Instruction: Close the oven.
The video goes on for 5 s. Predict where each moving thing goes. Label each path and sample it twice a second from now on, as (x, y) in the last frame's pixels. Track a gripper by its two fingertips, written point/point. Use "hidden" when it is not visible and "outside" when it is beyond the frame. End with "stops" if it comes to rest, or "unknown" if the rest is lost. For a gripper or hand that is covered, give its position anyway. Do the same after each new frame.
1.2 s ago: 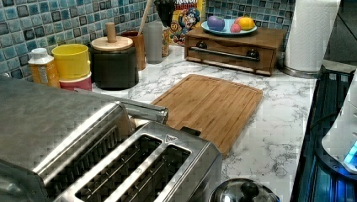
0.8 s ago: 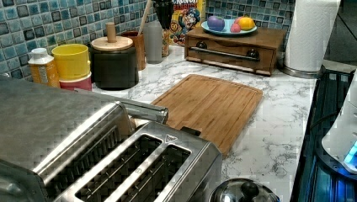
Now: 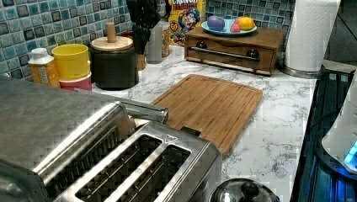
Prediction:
toaster oven door with metal handle: (105, 126) (105, 126) (105, 126) (105, 126) (105, 126) (105, 126) (105, 126) (105, 125) (103, 120) (98, 114) (89, 110)
black robot gripper: (138, 55)/(142, 54) (130, 75)/(134, 73) (128, 90)/(132, 89) (126, 102)/(130, 100) (125, 106)/(129, 104) (124, 108)/(129, 106) (124, 108)/(128, 106) (122, 106)/(127, 105) (121, 97)/(126, 95) (107, 85)/(111, 83) (79, 83)/(84, 81)

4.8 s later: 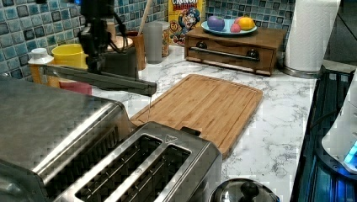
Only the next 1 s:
toaster oven door with metal handle: (94, 110) (82, 110) (78, 112)
black robot gripper: (93, 80)/(97, 79) (64, 83)/(69, 81) (55, 72)/(60, 71)

